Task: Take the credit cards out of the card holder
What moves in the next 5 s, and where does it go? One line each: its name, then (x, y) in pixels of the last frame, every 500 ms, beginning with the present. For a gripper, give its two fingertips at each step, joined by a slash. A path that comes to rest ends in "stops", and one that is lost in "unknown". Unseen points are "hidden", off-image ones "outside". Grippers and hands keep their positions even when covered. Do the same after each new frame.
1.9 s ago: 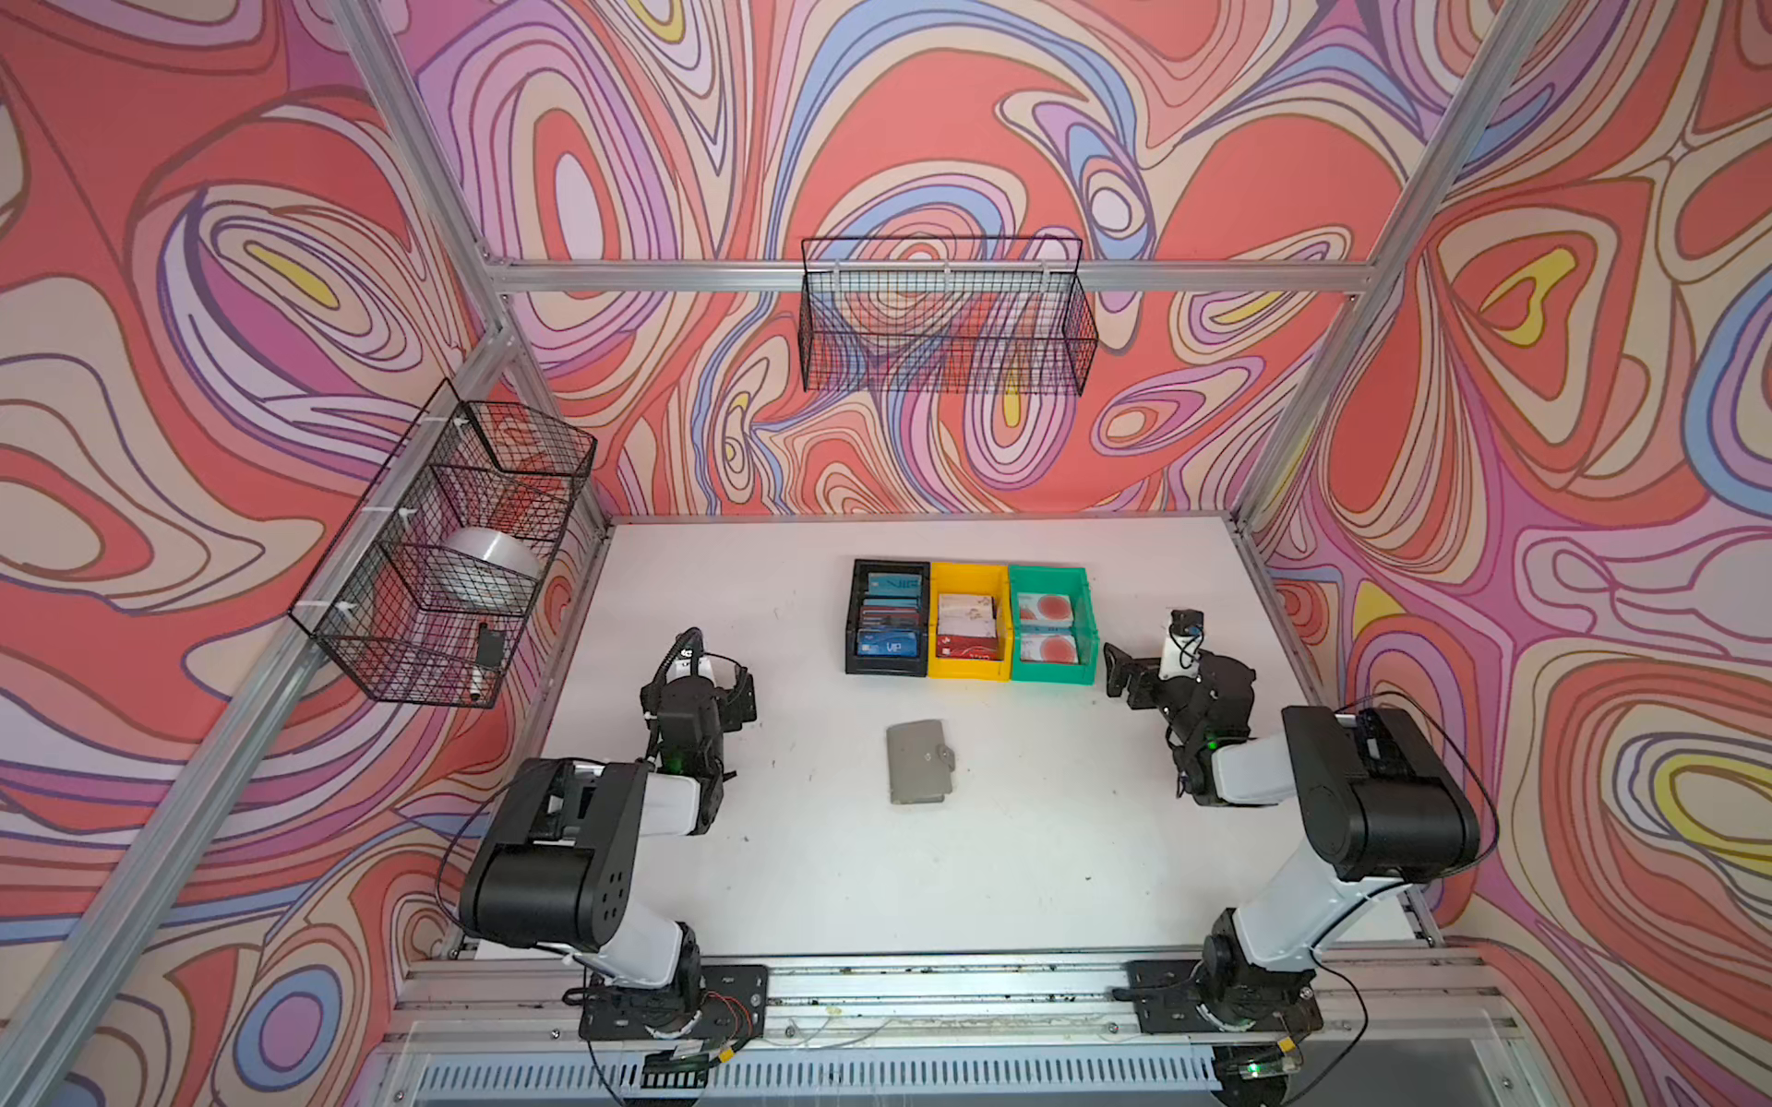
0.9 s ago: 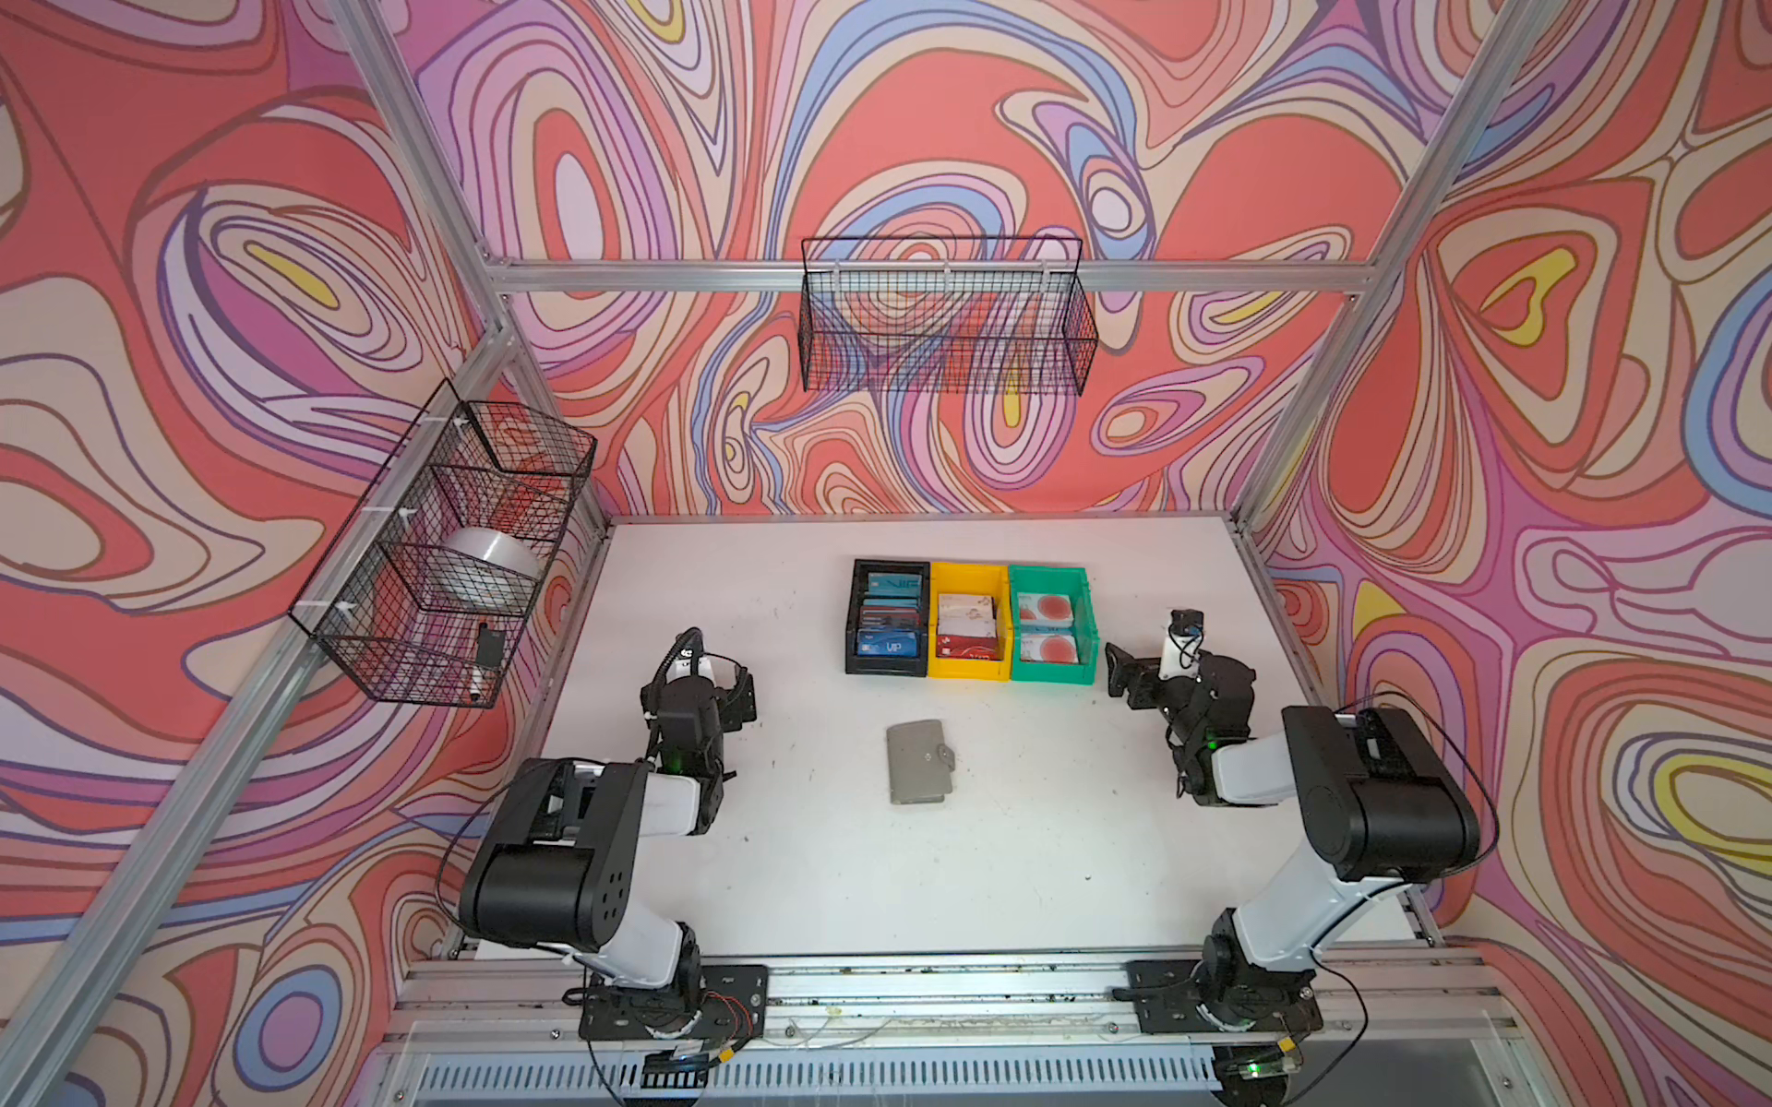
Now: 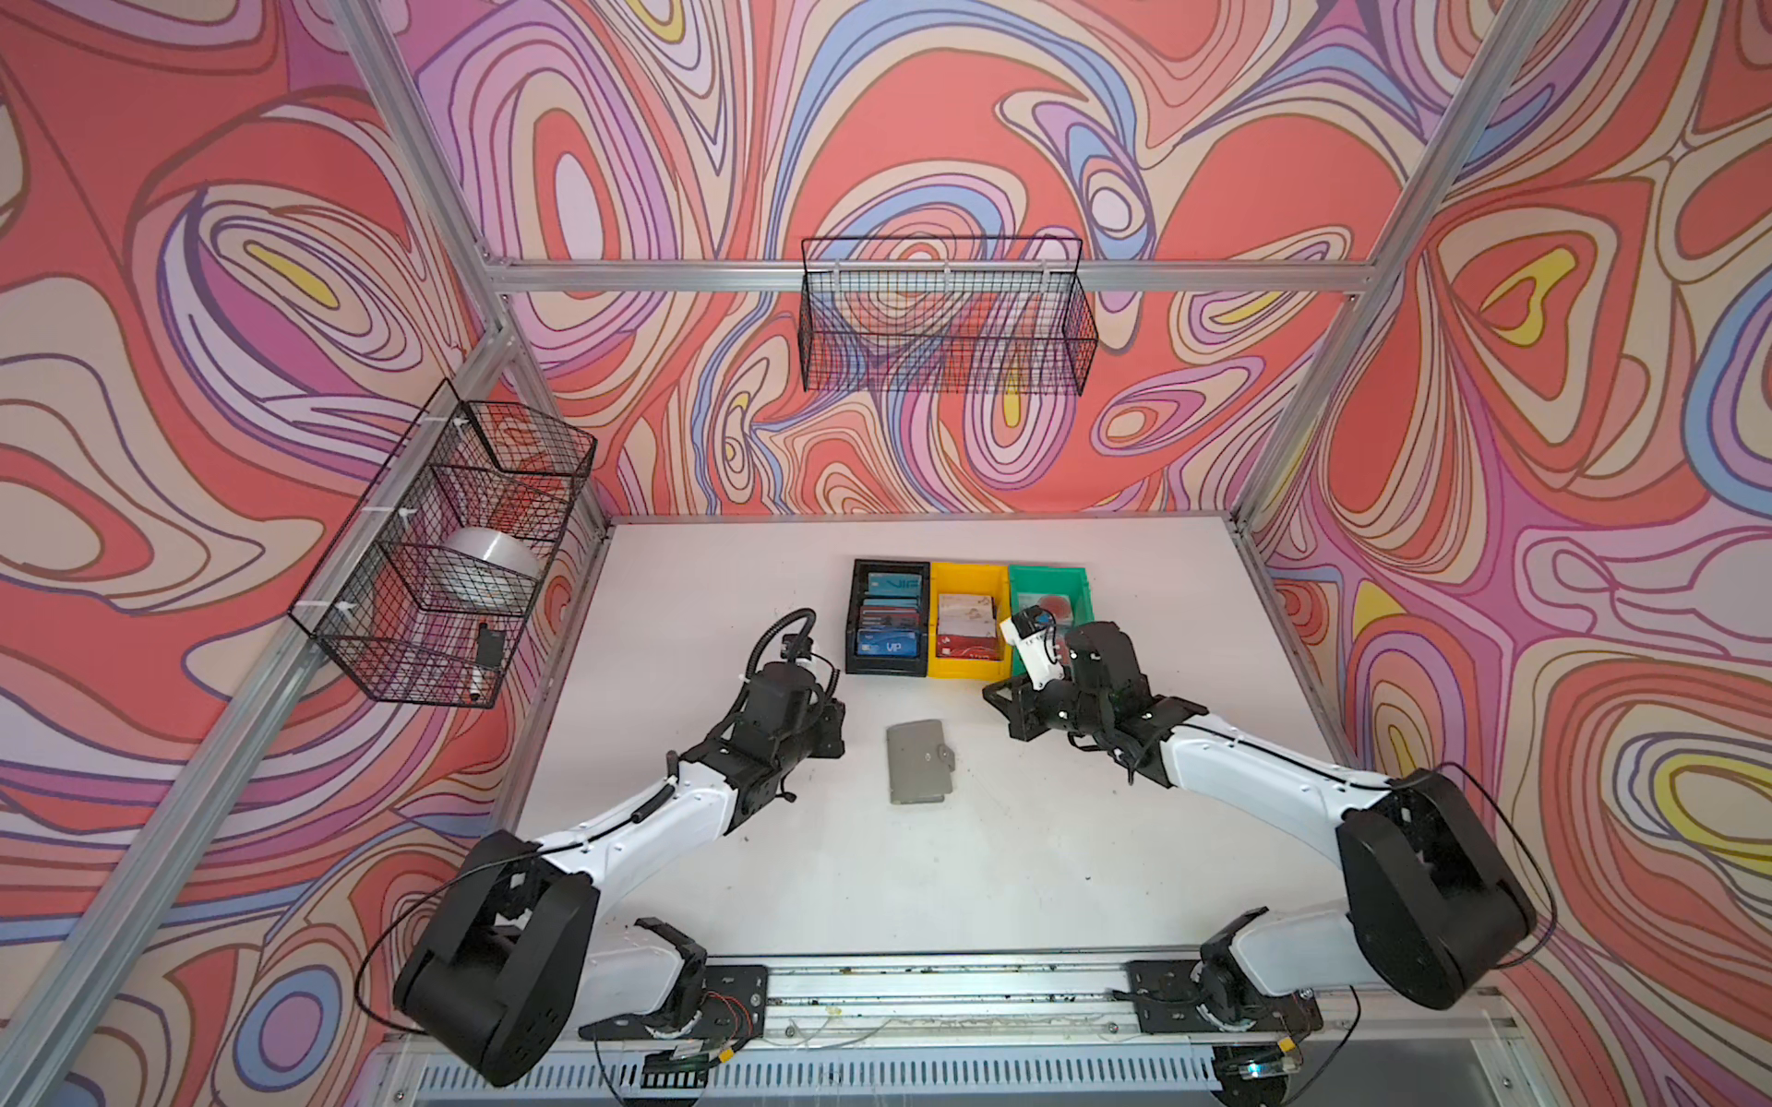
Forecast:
grey card holder: (919, 761) (919, 761) (919, 761) (919, 758) (913, 761) (901, 762) (886, 767) stops
robot's left gripper: (825, 707)/(843, 707) (876, 738)/(876, 738) (889, 757)/(889, 757) (893, 757)/(893, 757) (889, 754)/(889, 754) (846, 754)/(852, 753) (867, 744)/(881, 741) (841, 774)/(853, 768) (861, 755)/(879, 745) (870, 758)/(884, 749) (867, 770)/(879, 763)
robot's right gripper: (984, 692)/(986, 692) (959, 735)/(959, 735) (943, 738)/(944, 738) (928, 744)/(929, 744) (893, 742)/(894, 742) (884, 763)/(885, 762) (873, 762)/(874, 762) (888, 760)/(889, 759) (914, 762)/(915, 762) stops

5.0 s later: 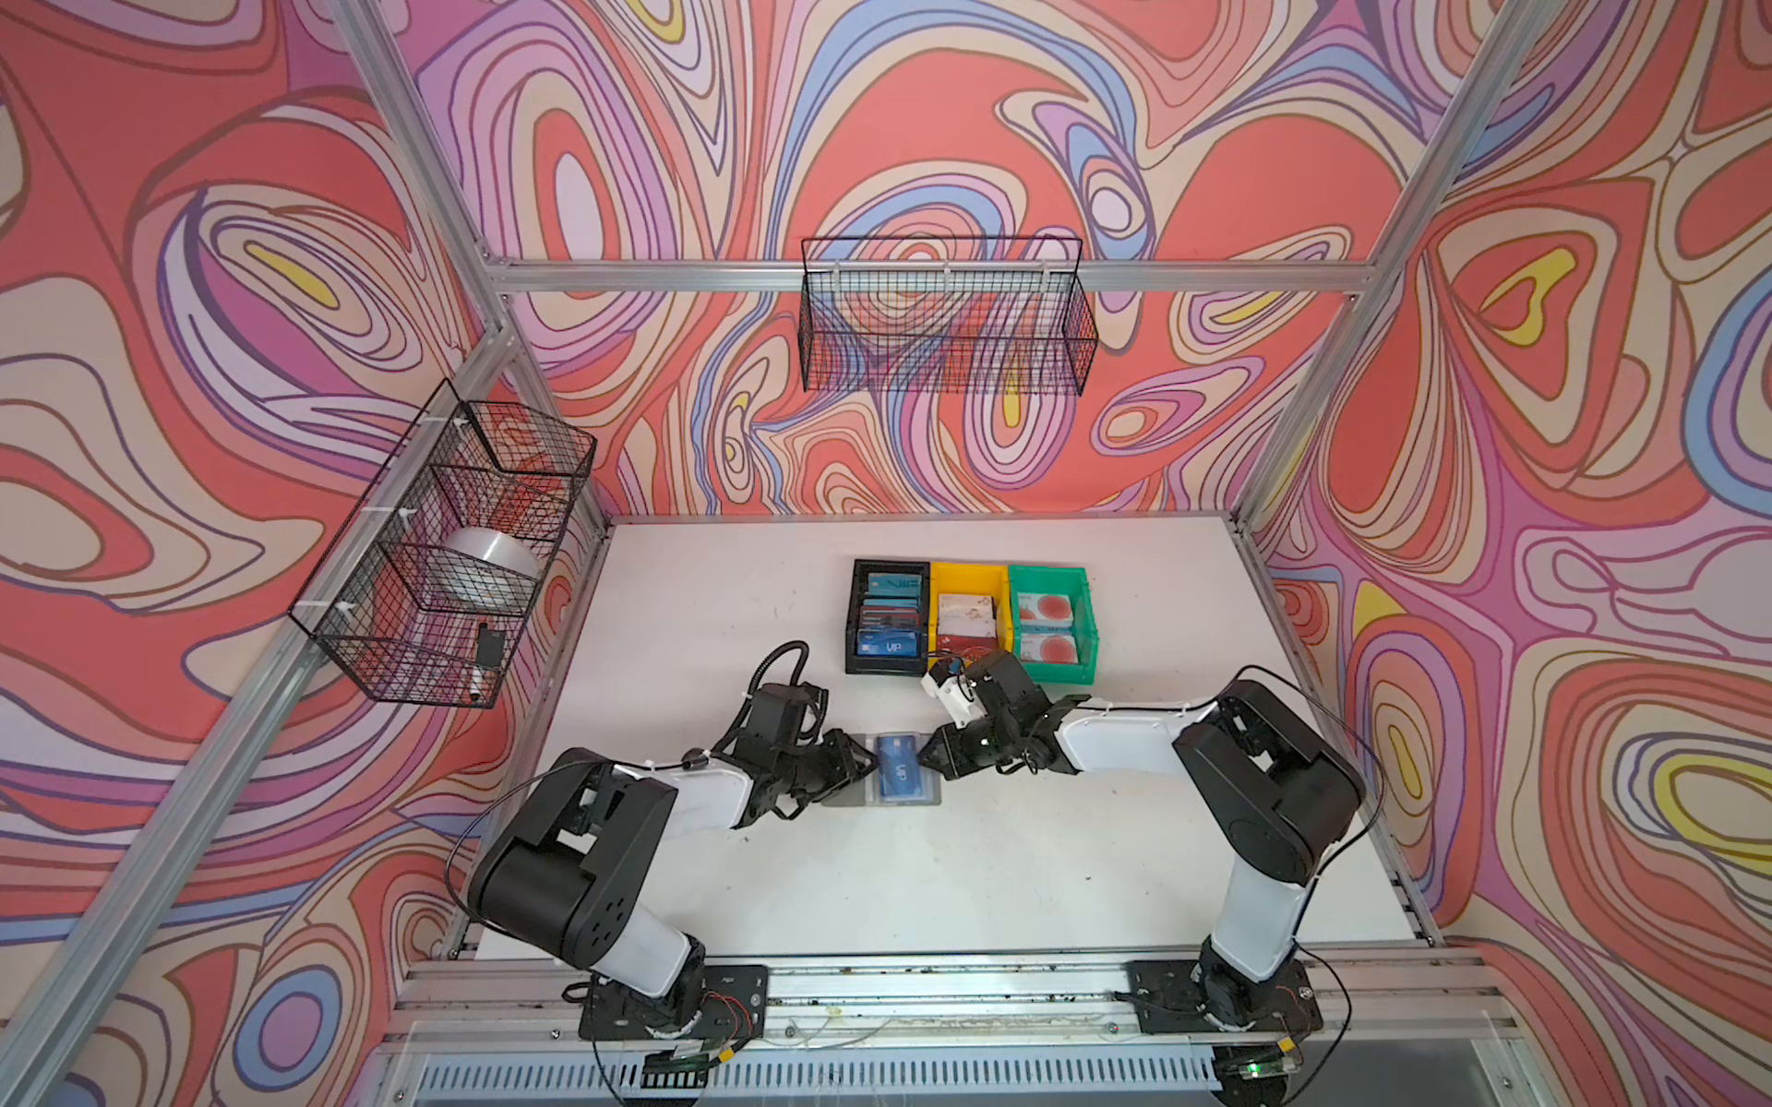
blue credit card: (897, 767) (894, 767) (894, 767) (894, 767) (894, 767) (894, 767) (881, 769) (851, 769) (853, 743) (864, 711) (868, 695)
robot's left gripper: (867, 770)/(879, 763) (872, 768)/(879, 763) (875, 767)/(879, 764) (878, 766)/(881, 764) (881, 764)/(881, 764) (878, 766)/(878, 766) (866, 769)/(866, 769) (839, 767)/(839, 767) (836, 725)/(836, 725) (847, 711)/(847, 711) (850, 694)/(850, 694)
robot's right gripper: (919, 761)/(923, 759) (917, 760)/(921, 759) (917, 760)/(921, 759) (917, 760)/(921, 759) (917, 759)/(921, 759) (917, 760)/(921, 759) (917, 760)/(921, 759) (920, 763)/(924, 762) (901, 719)/(912, 715) (909, 701)/(916, 703) (894, 685)/(899, 691)

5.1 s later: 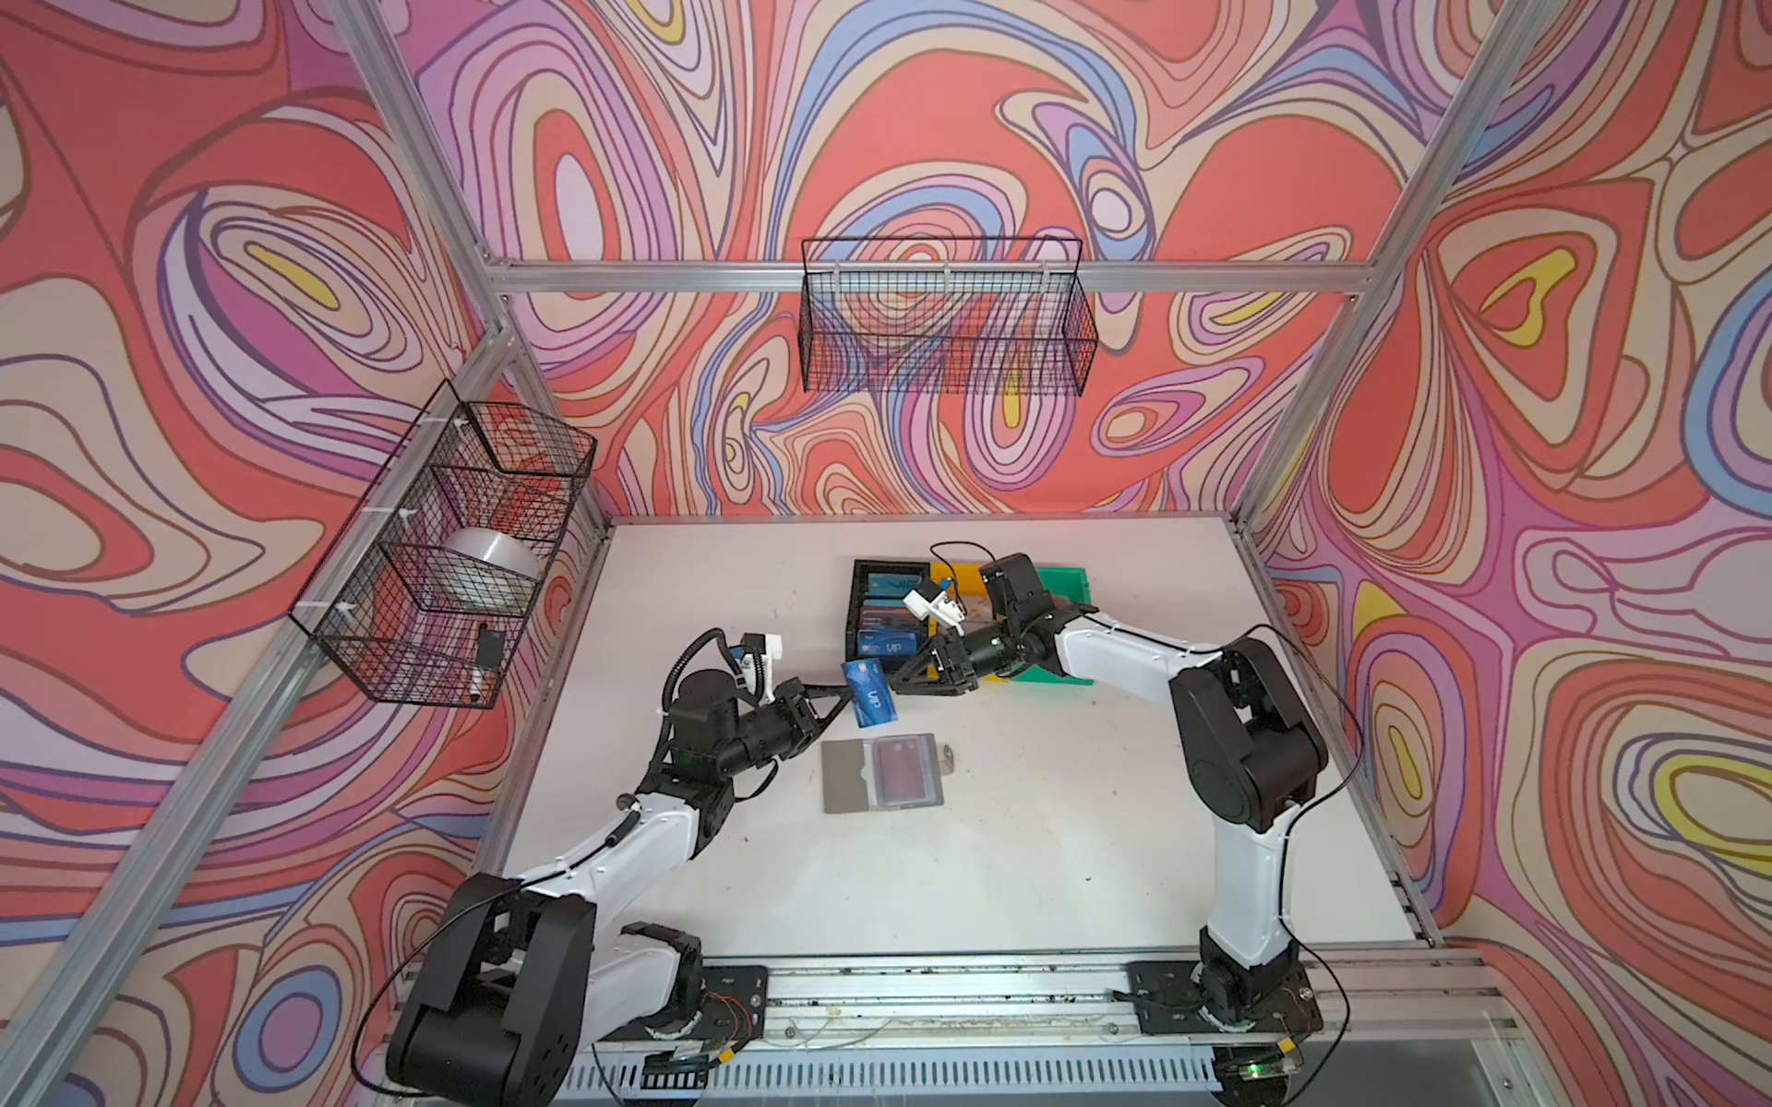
blue credit card: (869, 692) (872, 690) (869, 692) (867, 695) (866, 689) (866, 659) (871, 614) (881, 614) (885, 617) (886, 630) (886, 640)
robot's left gripper: (851, 693)/(851, 693) (852, 689)/(852, 689) (848, 694)/(848, 694) (850, 699)/(850, 699) (850, 699)/(850, 699) (840, 714)/(857, 697) (832, 731)/(856, 713) stops
robot's right gripper: (890, 684)/(895, 689) (874, 681)/(877, 685) (878, 688)/(880, 691) (883, 695)/(885, 697) (883, 693)/(884, 694) (879, 664)/(879, 664) (895, 616)/(895, 616) (911, 636)/(912, 635) (908, 622)/(909, 621) (896, 633)/(896, 632) (902, 642)/(902, 641)

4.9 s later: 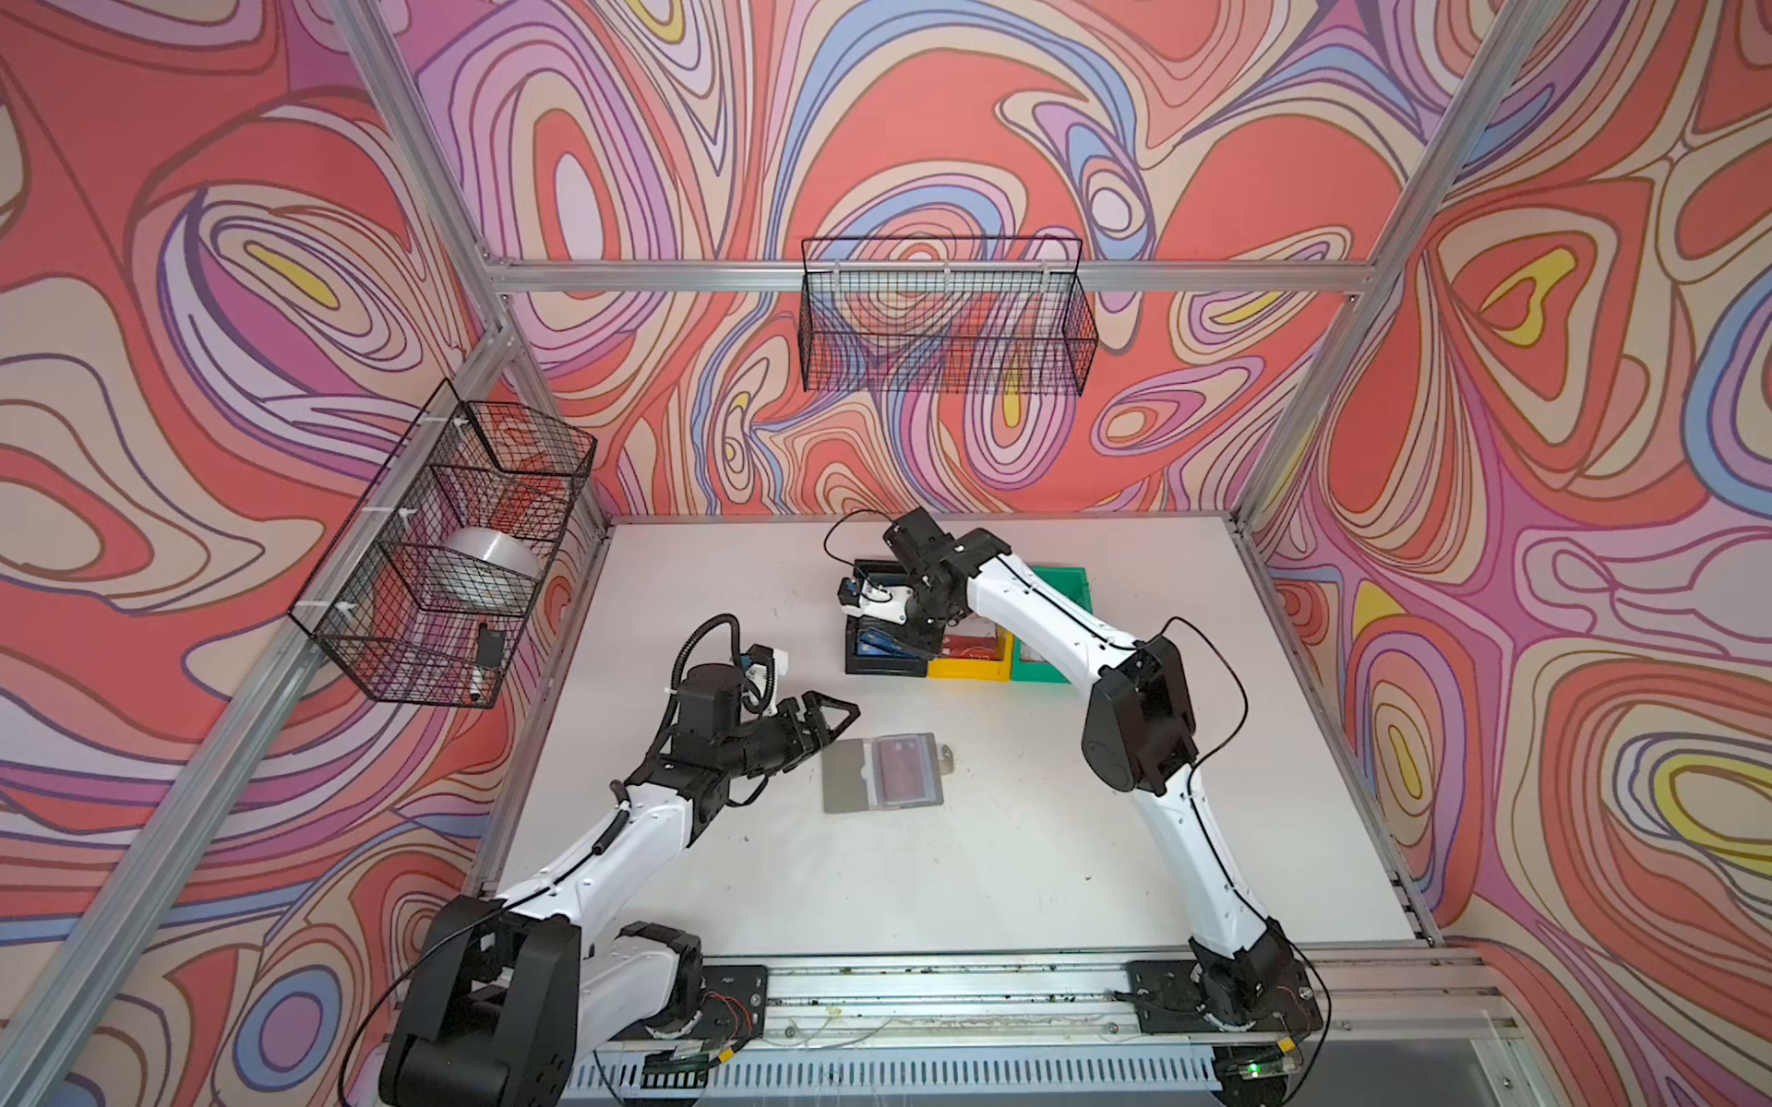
robot's left gripper: (831, 730)/(857, 712) (830, 731)/(855, 712) (830, 731)/(855, 712) (827, 754)/(853, 734) (832, 772)/(849, 758) stops
robot's right gripper: (902, 641)/(902, 640) (900, 647)/(900, 644) (902, 639)/(909, 619) (920, 675)/(927, 666) (921, 749)/(928, 744) (908, 754)/(913, 751) (911, 754)/(917, 751) (913, 755)/(919, 752) (908, 755)/(915, 752) (901, 760)/(907, 758) (879, 767)/(885, 765)

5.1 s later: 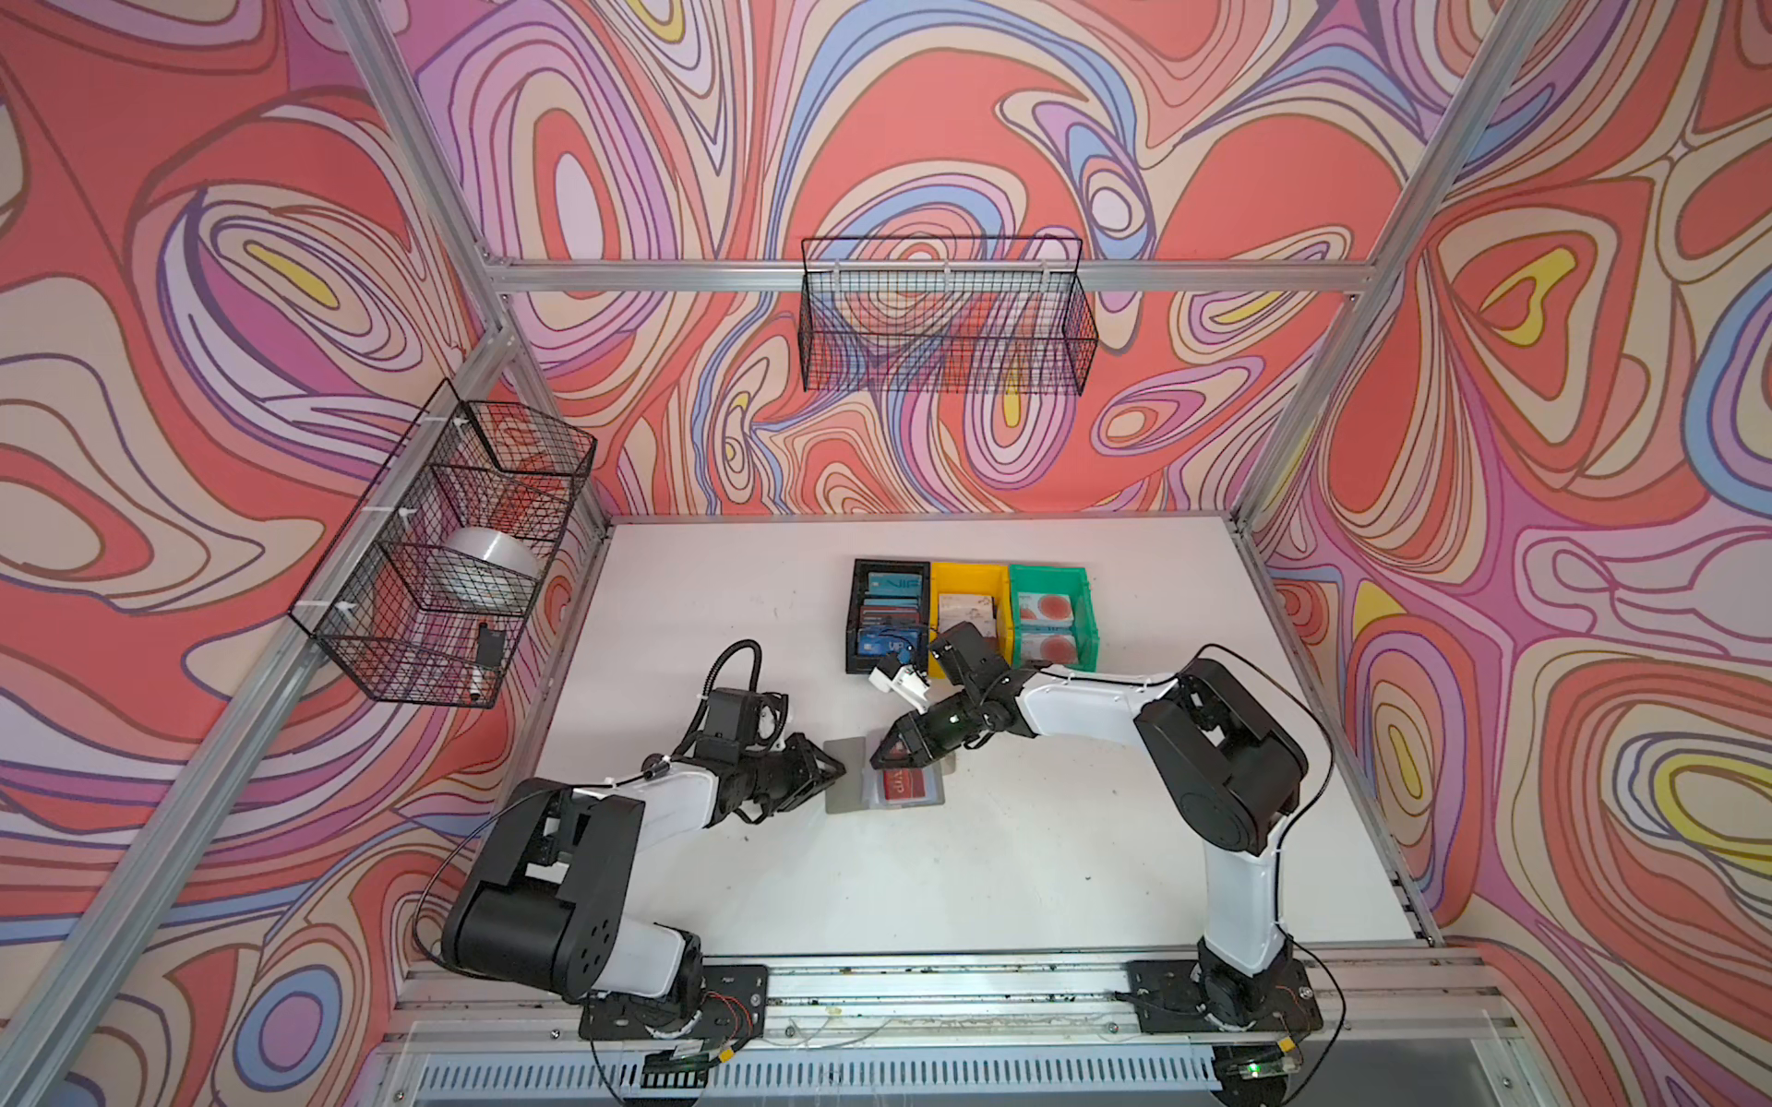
robot's left gripper: (835, 779)/(844, 771) (834, 782)/(844, 773) (828, 762)/(840, 753) (841, 768)/(851, 760) (865, 773)/(874, 765) stops
robot's right gripper: (872, 764)/(878, 761) (849, 765)/(855, 765) (866, 760)/(873, 758) (918, 749)/(926, 748) (922, 757)/(929, 757) stops

